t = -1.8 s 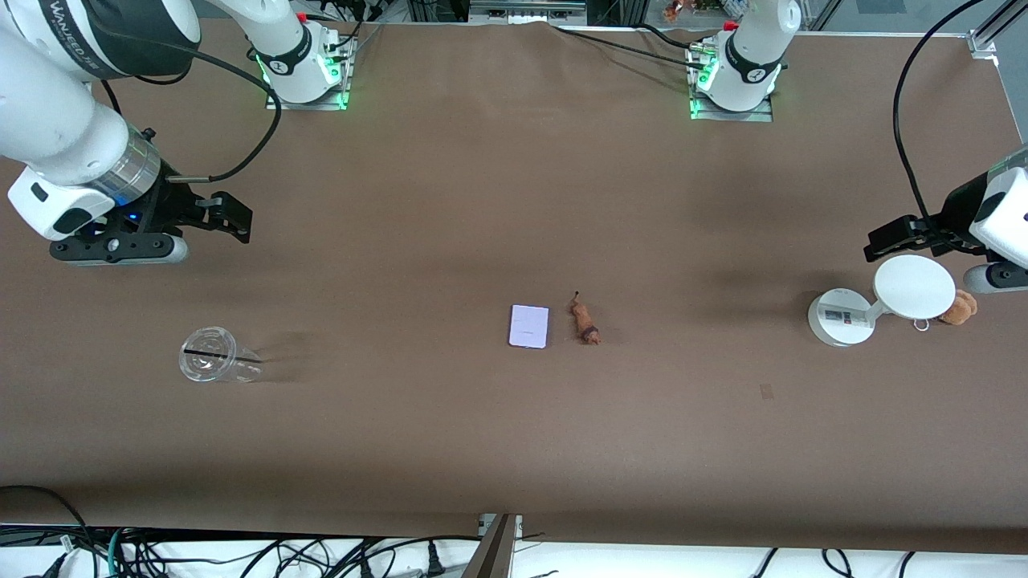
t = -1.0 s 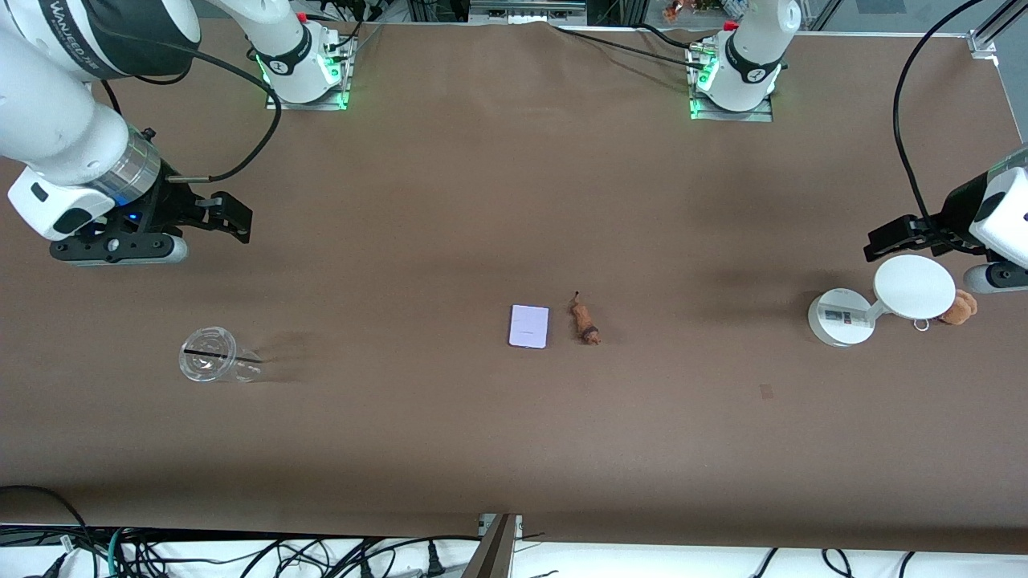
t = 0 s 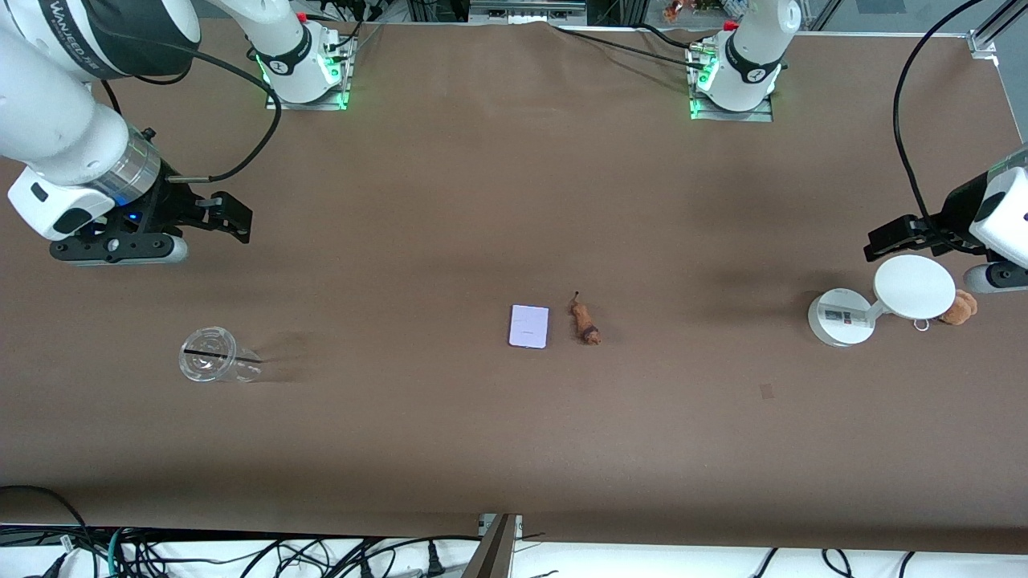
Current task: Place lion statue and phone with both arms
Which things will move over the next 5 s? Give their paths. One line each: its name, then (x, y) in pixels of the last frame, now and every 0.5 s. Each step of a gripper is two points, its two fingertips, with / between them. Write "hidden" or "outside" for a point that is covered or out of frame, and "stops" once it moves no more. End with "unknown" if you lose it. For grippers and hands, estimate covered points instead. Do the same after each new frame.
robot's left gripper: (869, 254)/(929, 249) (869, 254)/(929, 249) (867, 255)/(927, 249) (856, 256)/(916, 252) (854, 253)/(913, 249) (814, 253)/(873, 253) (746, 266)/(803, 263) (781, 282)/(837, 275) (817, 291)/(873, 283) (769, 287)/(822, 283) (637, 295)/(688, 292)

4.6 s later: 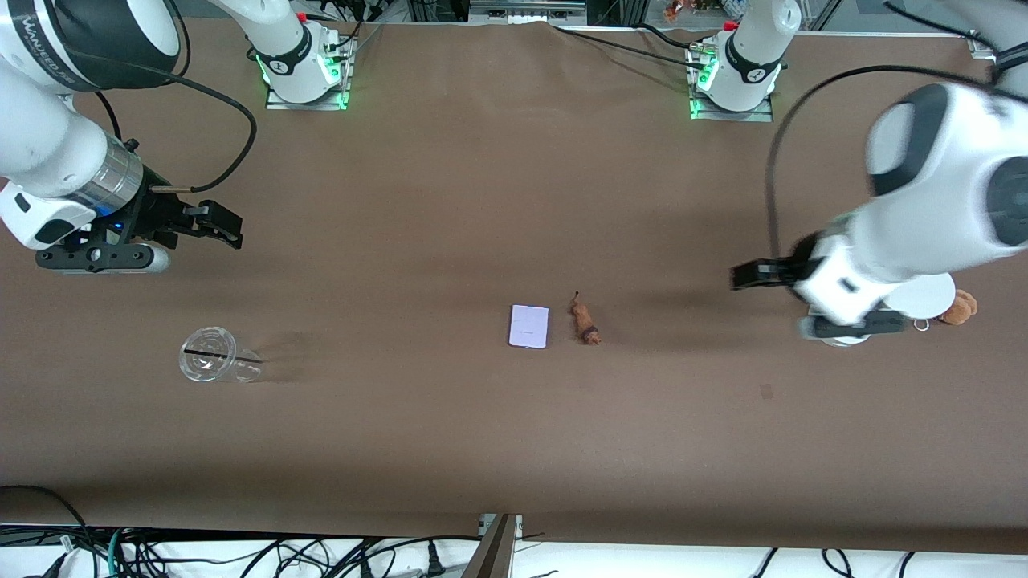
brown lion statue: (585, 321) hidden hidden hidden hidden hidden hidden hidden (777, 333) (796, 317) (793, 314)
robot's left gripper: (731, 283)/(784, 280) (615, 296)/(665, 293) (571, 315)/(618, 311) (567, 333)/(612, 331) (566, 334)/(610, 332) (567, 332)/(601, 330) (582, 334)/(598, 333) (681, 360)/(698, 359) (772, 345)/(790, 345) (793, 322)/(810, 322) (786, 321)/(803, 322)
robot's right gripper: (178, 243)/(237, 243) (178, 244)/(238, 244) (179, 244)/(238, 244) (179, 244)/(238, 245) (178, 245)/(238, 245) (180, 249)/(239, 249) (204, 266)/(262, 264) (259, 278)/(317, 271) (338, 274)/(388, 264) (483, 273)/(527, 278) (499, 288)/(539, 295)

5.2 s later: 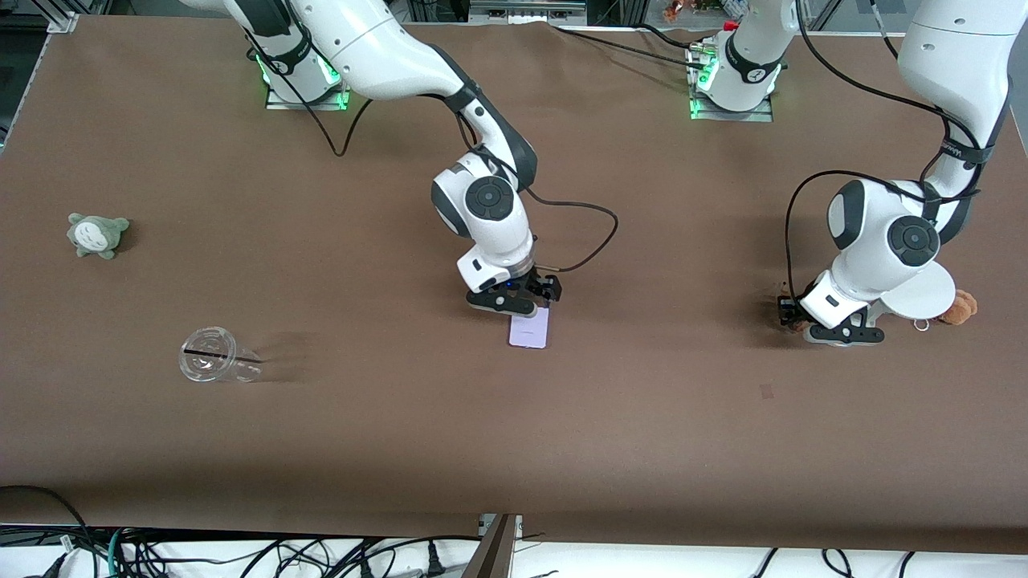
lavender folded phone: (528, 326) (528, 326) (528, 326) (528, 329) (520, 338) (485, 348) (425, 357) (364, 366) (326, 370) (310, 368) (310, 366)
robot's left gripper: (783, 321)/(800, 322) (781, 322)/(797, 323) (775, 322)/(812, 324) (764, 317)/(809, 319) (790, 322)/(841, 323) (830, 310)/(889, 309) (894, 284)/(963, 280) (888, 226)/(955, 219) (872, 211)/(935, 204) stops
robot's right gripper: (505, 294)/(546, 302) (510, 314)/(550, 319) (510, 318)/(551, 321) (512, 321)/(548, 324) (501, 333)/(537, 334) (482, 341)/(519, 339) (430, 357)/(468, 352) (340, 362)/(379, 357) (294, 358)/(333, 355) stops

